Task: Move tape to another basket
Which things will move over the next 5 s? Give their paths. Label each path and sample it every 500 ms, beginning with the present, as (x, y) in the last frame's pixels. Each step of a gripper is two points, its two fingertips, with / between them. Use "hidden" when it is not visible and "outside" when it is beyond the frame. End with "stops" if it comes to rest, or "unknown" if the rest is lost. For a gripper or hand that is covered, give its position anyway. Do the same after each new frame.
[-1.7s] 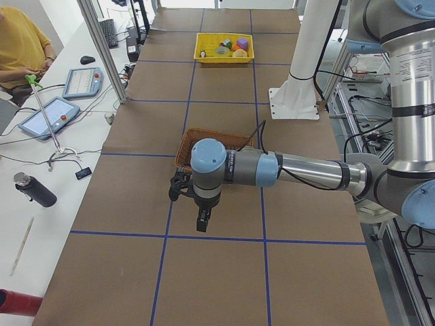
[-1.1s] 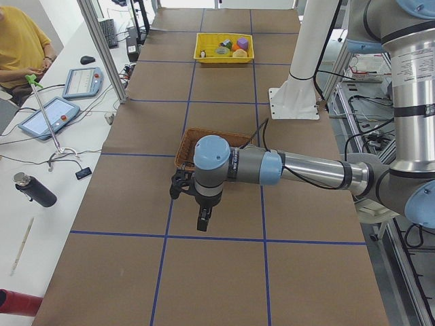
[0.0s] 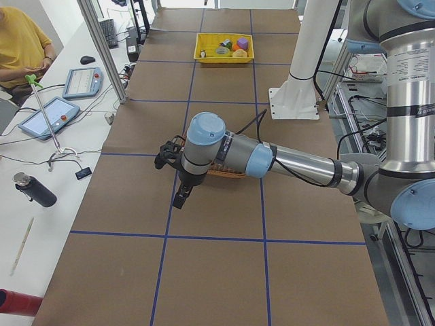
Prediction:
yellow tape roll: (222, 52) (222, 52) (222, 52) (222, 52) (222, 52) (222, 52) (218, 48) (212, 43) (207, 39) (193, 47) (186, 55)
robot's left gripper: (178, 206)/(190, 185) (178, 211)/(190, 189) (175, 219)/(188, 198) (174, 221)/(187, 200) (173, 221)/(187, 200) (173, 220)/(186, 199) (173, 220)/(186, 199) (173, 221)/(187, 199) (169, 215)/(183, 195) (153, 191)/(170, 174) (143, 144)/(157, 128)
robot's right gripper: (210, 3)/outside (211, 13)/(206, 9) (214, 32)/(211, 26) (220, 43)/(216, 37) (221, 47)/(216, 41) (222, 50)/(218, 45) (224, 48)/(222, 47) (221, 39)/(220, 37) (208, 33)/(207, 32) (195, 41)/(194, 40) (188, 52)/(187, 51)

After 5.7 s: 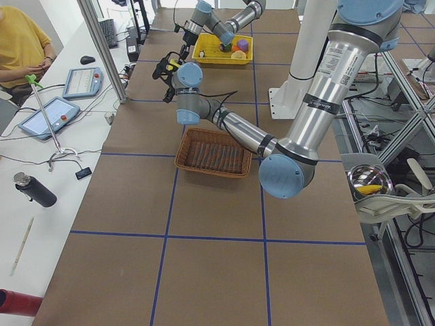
yellow tape roll: (177, 67) (182, 68) (186, 69) hidden hidden hidden hidden (198, 75) (204, 88) (215, 111) (212, 136)
robot's left gripper: (166, 97)/(176, 81) (183, 81)/(194, 66) (185, 81)/(195, 66) (184, 81)/(194, 66) (187, 80)/(195, 64) (191, 77)/(196, 67) (191, 78)/(195, 68) (193, 83)/(196, 73) (199, 96)/(201, 85) (210, 118)/(211, 107) (210, 144)/(211, 133)
robot's right gripper: (182, 63)/(182, 62) (182, 64)/(182, 63) (189, 68)/(189, 67) (195, 70)/(194, 69) (195, 70)/(194, 69) (195, 67)/(193, 66) (201, 63)/(197, 63) (185, 50)/(185, 47) (182, 30)/(181, 24) (193, 14)/(190, 8) (199, 9)/(195, 3)

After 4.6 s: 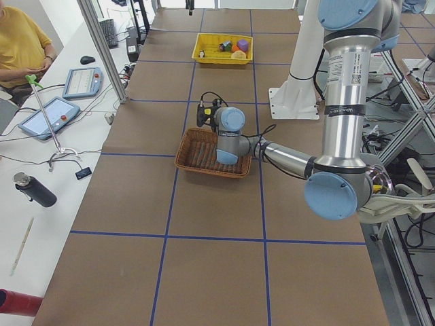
yellow tape roll: (216, 114) (211, 139) (207, 157) stops
robot's left gripper: (211, 121)/(212, 110) (209, 146)/(210, 135) (202, 164)/(205, 151) (187, 187)/(192, 167) (169, 211)/(178, 189) (131, 235)/(147, 218) (113, 270)/(133, 262) (144, 282)/(159, 261) (173, 256)/(179, 231) (173, 241)/(179, 217) (170, 237)/(177, 212)
robot's right gripper: (195, 13)/(192, 7) (199, 9)/(195, 3) (199, 9)/(196, 3) (200, 9)/(196, 3) (202, 9)/(199, 4) (203, 9)/(199, 4) (203, 10)/(200, 4) (203, 10)/(200, 4) (204, 10)/(201, 4) (207, 8)/(205, 3) (216, 3)/outside

